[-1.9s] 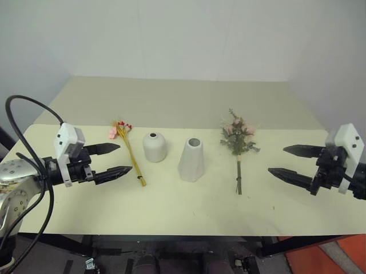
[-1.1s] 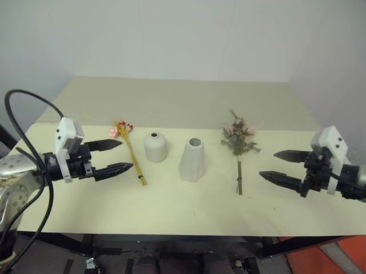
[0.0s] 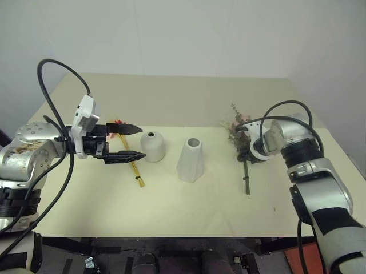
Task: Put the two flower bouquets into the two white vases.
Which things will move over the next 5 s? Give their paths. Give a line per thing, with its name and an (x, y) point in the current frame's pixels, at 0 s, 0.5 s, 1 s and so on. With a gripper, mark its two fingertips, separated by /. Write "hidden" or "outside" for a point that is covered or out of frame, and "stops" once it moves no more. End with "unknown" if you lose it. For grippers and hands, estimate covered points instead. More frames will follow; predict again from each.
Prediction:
pink rose bouquet: (242, 142) (246, 79) (247, 26) (216, 37) (201, 54) (194, 75) (185, 100) (188, 100) stops
left gripper: (143, 130)/(146, 154) (144, 127)/(147, 152) (146, 127)/(146, 151) (146, 128)/(146, 151) (145, 128)/(145, 151) (145, 128)/(145, 151) (138, 126)/(140, 148) (122, 159)/(125, 165) (127, 158)/(130, 162) (129, 145)/(132, 150) (140, 145)/(142, 151)
right gripper: (238, 156)/(237, 158) (242, 108)/(241, 110) (226, 49)/(224, 50) (199, 71)/(197, 73) (187, 92)/(185, 94) (186, 114)/(184, 116) (198, 121)/(178, 134) (224, 129)/(214, 149) (227, 134)/(223, 159) (230, 137)/(227, 163) (231, 134)/(228, 160)

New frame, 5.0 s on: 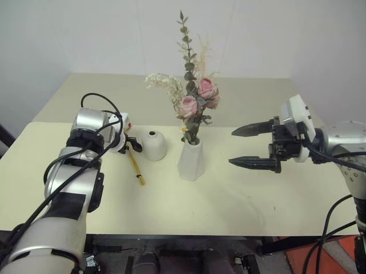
yellow wheat and red flower bouquet: (128, 146) (120, 148) (113, 83) (129, 42) (142, 41) (150, 49) (152, 58) (154, 68) (155, 78) (163, 89) (165, 93)
left gripper: (140, 145)/(142, 151) (127, 149)/(128, 151) (118, 100)/(119, 102) (136, 63)/(138, 65) (146, 66)/(148, 69) (151, 78)/(153, 81) (153, 87)/(155, 89) (154, 96)/(156, 98) (156, 104)/(157, 106) (118, 115)/(126, 130) (100, 125)/(108, 148)
right gripper: (231, 134)/(228, 160) (231, 135)/(228, 162) (230, 136)/(226, 161) (233, 136)/(226, 160) (234, 135)/(226, 160) (235, 135)/(226, 159) (236, 136)/(227, 160) (237, 137)/(227, 160) (237, 137)/(228, 161) (240, 140)/(231, 164) (249, 140)/(241, 163)

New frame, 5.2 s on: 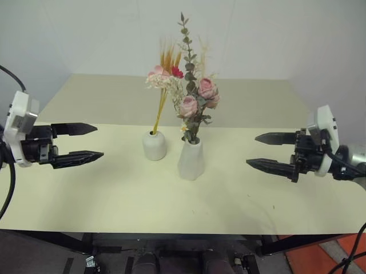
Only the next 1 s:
left gripper: (98, 128)/(104, 154) (105, 128)/(111, 153) (111, 127)/(117, 151)
right gripper: (254, 139)/(246, 161) (261, 138)/(251, 160) (267, 138)/(256, 160)

